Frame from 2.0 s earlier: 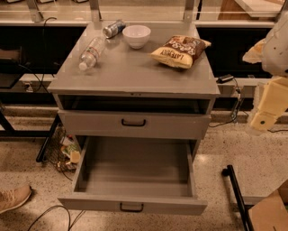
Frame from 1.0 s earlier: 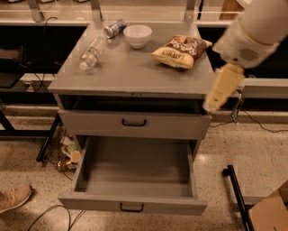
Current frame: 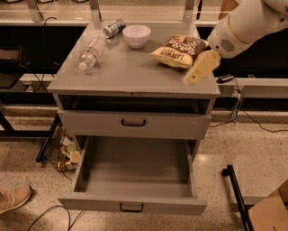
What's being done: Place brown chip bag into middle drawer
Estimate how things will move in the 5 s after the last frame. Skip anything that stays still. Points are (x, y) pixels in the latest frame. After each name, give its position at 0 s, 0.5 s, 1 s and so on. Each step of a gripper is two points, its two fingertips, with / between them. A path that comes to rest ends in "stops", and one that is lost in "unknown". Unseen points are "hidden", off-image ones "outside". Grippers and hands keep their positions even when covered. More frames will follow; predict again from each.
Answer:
brown chip bag: (180, 51) (180, 51) (180, 51) (179, 51) (176, 51) (178, 52) (186, 55) (184, 57) (182, 67) (184, 81) (194, 95)
clear plastic water bottle: (92, 53) (92, 53) (92, 53) (92, 53) (92, 53) (91, 53) (89, 53) (84, 53) (78, 52) (73, 52) (75, 52)
robot gripper with yellow fingers: (186, 83)/(196, 43) (179, 68)/(190, 43) (167, 63)/(180, 43) (163, 63)/(175, 45) (163, 63)/(172, 48) (174, 58)/(176, 52) (186, 54)/(187, 49) (184, 55)/(185, 50) (183, 64)/(185, 59) (188, 76)/(191, 71) (201, 88)/(203, 81)

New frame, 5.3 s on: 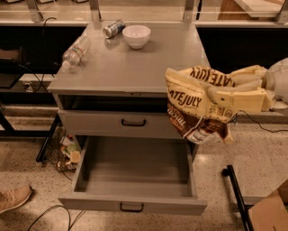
brown chip bag: (200, 104) (177, 121) (162, 128) (129, 138) (120, 142) (124, 143) (134, 148) (133, 154) (130, 158) (127, 160) (126, 160)
robot gripper with yellow fingers: (209, 95)/(212, 88) (182, 115)/(184, 109) (165, 122)/(167, 116) (130, 133)/(132, 127) (121, 138)/(123, 132) (124, 140)/(126, 135) (132, 147)/(134, 142) (130, 152)/(132, 147) (126, 157)/(128, 152) (122, 163)/(129, 151) (117, 173)/(140, 141)

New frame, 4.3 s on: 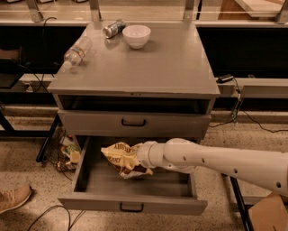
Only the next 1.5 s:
brown chip bag: (127, 160) (127, 160) (126, 166) (125, 173)
robot gripper with yellow fingers: (124, 159)/(126, 154) (119, 169)/(136, 144) (124, 180)/(151, 146) (131, 188)/(161, 152)

